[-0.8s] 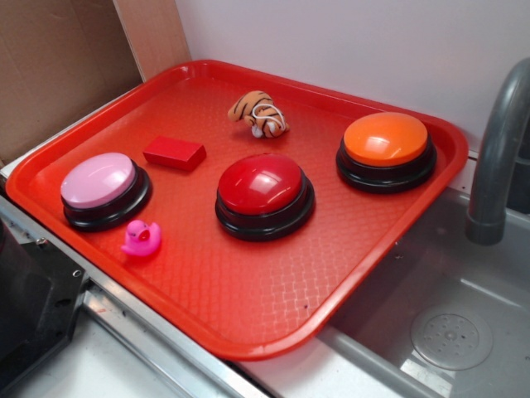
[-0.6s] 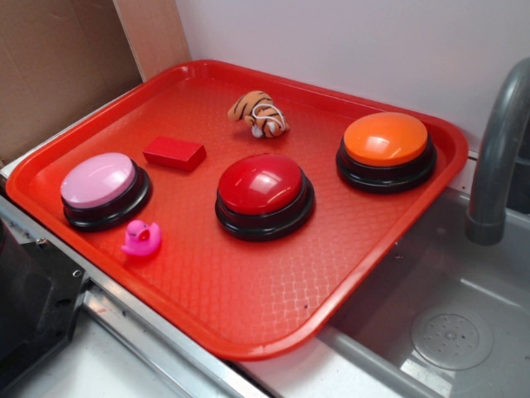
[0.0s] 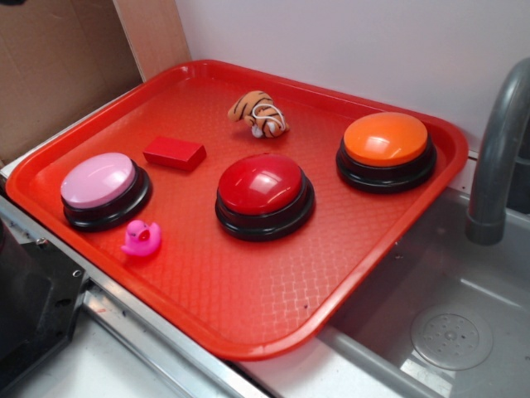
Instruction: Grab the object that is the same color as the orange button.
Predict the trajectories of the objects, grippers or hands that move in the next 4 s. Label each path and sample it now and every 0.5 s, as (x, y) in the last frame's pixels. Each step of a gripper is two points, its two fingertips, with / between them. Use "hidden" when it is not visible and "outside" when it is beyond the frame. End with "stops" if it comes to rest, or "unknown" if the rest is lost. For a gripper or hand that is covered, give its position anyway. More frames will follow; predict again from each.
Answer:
orange plush tiger: (258, 114) (258, 114) (258, 114) (258, 114) (258, 114) (257, 114) (257, 116) (223, 100) (161, 72)
robot's right gripper: outside/(22, 5) outside outside outside/(206, 27) (231, 39)/(188, 74) (260, 89)/(223, 122) (288, 110)/(254, 141) (285, 129)/(266, 148) (195, 90)/(193, 109)

